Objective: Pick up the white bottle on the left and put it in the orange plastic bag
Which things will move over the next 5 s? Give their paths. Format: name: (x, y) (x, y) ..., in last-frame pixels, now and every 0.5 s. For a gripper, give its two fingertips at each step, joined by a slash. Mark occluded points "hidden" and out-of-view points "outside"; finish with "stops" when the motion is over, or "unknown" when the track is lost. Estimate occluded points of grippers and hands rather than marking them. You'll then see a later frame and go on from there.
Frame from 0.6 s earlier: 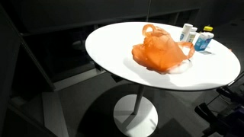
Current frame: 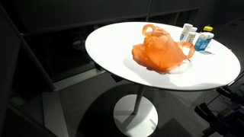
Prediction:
white bottle with blue shield label: (185, 34) (185, 34) (185, 34) (185, 34) (185, 34) (185, 34) (185, 34) (186, 33) (188, 25) (188, 14) (184, 10)
black robot gripper: outside outside outside (213, 5)/(226, 5) (204, 14)/(218, 13) (191, 21)/(205, 19) (185, 25)/(196, 24) (186, 26)/(193, 24) (190, 18)/(195, 16) outside outside

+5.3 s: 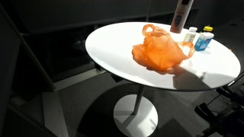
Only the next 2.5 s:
white bottle with blue shield label: (181, 16) (174, 31) (167, 41) (166, 44) stops
black robot gripper: (185, 5)/(189, 3) (176, 22)/(181, 20) (169, 32)/(173, 30) (169, 34)/(175, 30) (180, 24)/(190, 21) (200, 15)/(211, 11)

